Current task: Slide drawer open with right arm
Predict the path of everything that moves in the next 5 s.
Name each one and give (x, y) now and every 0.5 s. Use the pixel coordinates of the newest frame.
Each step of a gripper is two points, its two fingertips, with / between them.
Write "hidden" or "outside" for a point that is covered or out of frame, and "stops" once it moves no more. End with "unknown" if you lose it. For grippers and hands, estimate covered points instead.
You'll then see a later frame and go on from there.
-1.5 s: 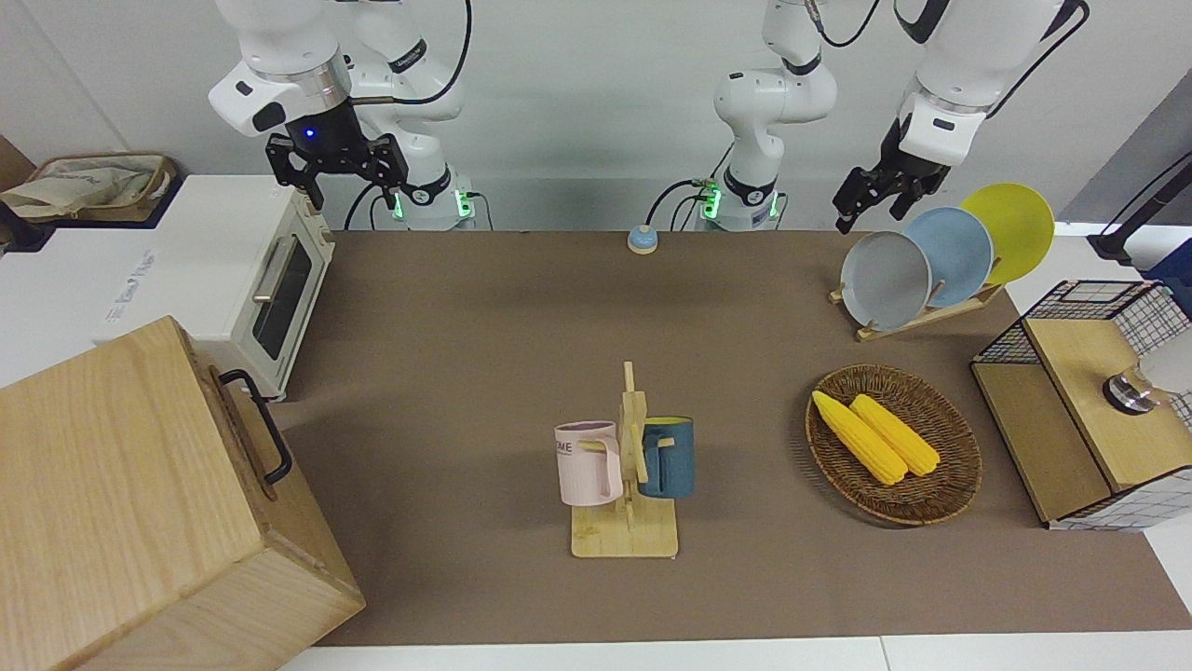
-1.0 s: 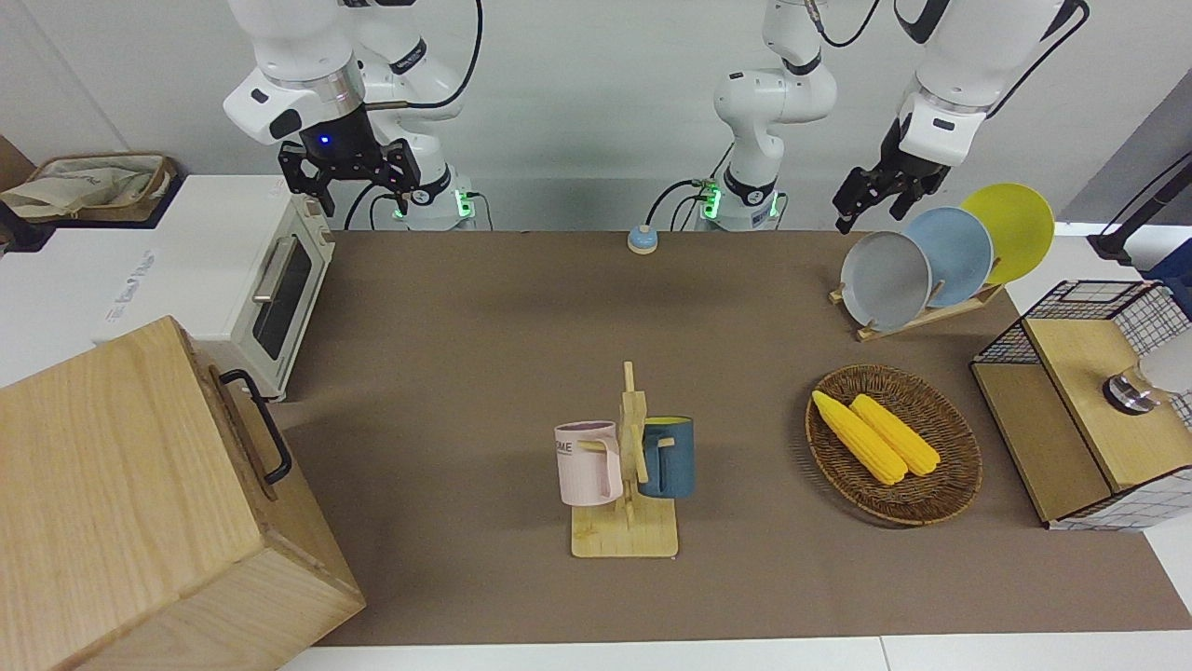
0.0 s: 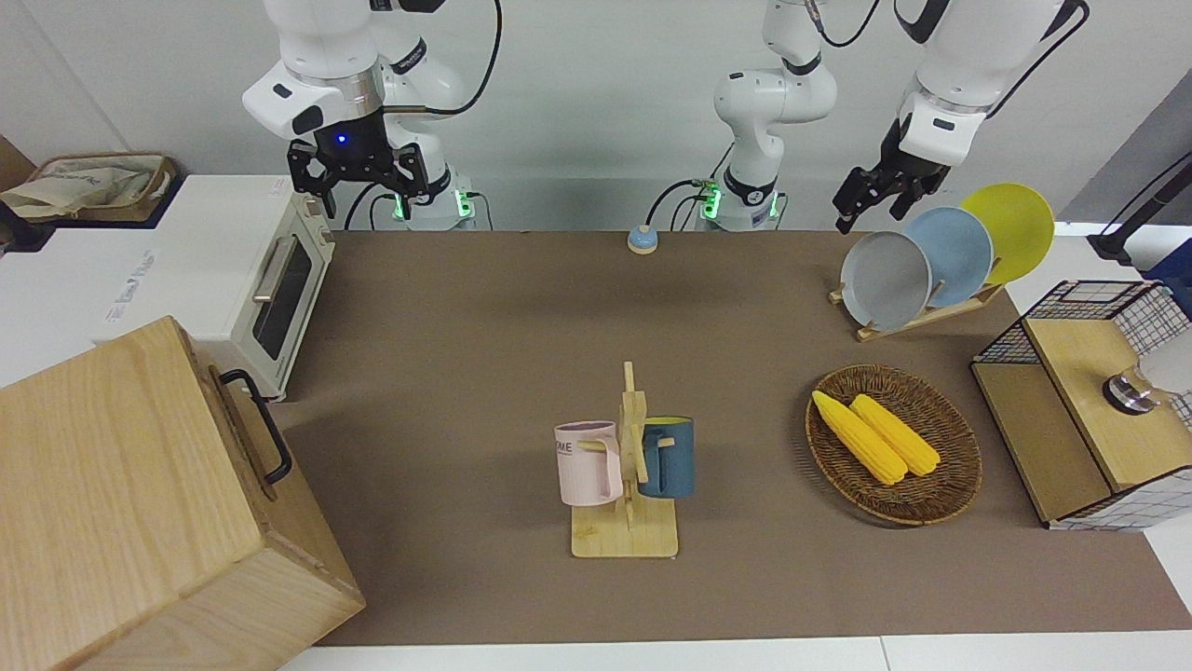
robot's right gripper: (337, 214)/(406, 216) (346, 223)/(416, 228) (351, 230)/(418, 239) (347, 231)/(411, 246) (352, 244)/(405, 265) (365, 271)/(403, 295) (375, 292)/(403, 319) (349, 322)/(376, 349) (328, 347)/(353, 372) (314, 366)/(336, 390) (280, 390)/(304, 414)

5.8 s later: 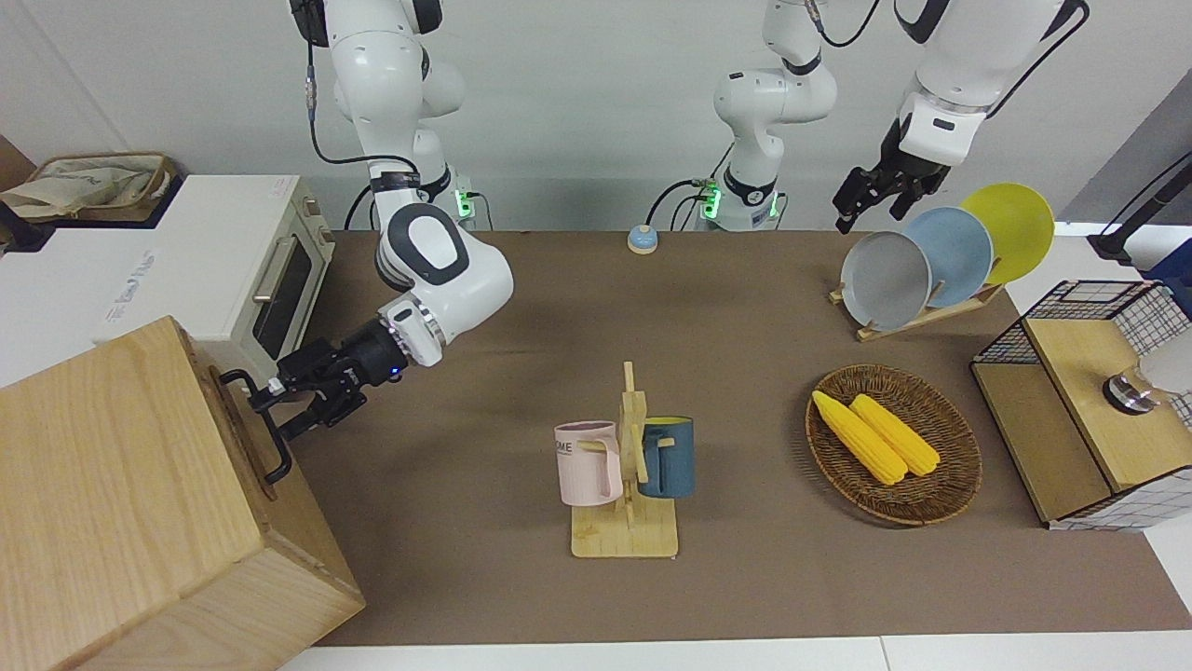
wooden drawer with black handle: (164, 492) (164, 492) (165, 492) (185, 482) (225, 461) (264, 440) (301, 419) (326, 404) (341, 395) stops
small green packet: hidden hidden hidden hidden (261, 419) (291, 403) (332, 381) (360, 364) (378, 354) stops
robot's right gripper: (252, 409)/(280, 436) (248, 425)/(265, 440) (258, 436)/(265, 442) (279, 425)/(285, 432) (331, 398)/(336, 405) (370, 377)/(375, 384) (411, 352)/(416, 359) (437, 335)/(441, 342) (454, 324)/(459, 330) (458, 320)/(462, 327) (457, 306)/(469, 326)

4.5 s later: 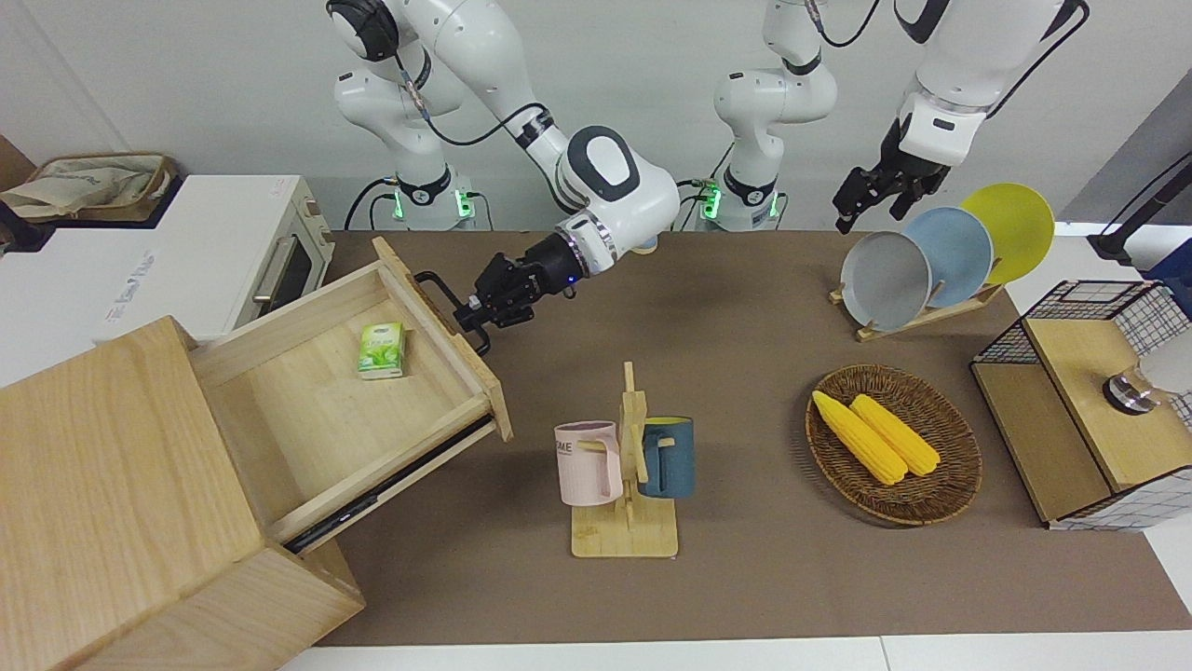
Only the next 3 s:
robot's right gripper: (458, 320)/(462, 327) (457, 304)/(470, 326) (465, 285)/(486, 322) (492, 272)/(513, 307) (473, 256)/(518, 280) (437, 248)/(500, 259) (387, 230)/(453, 232)

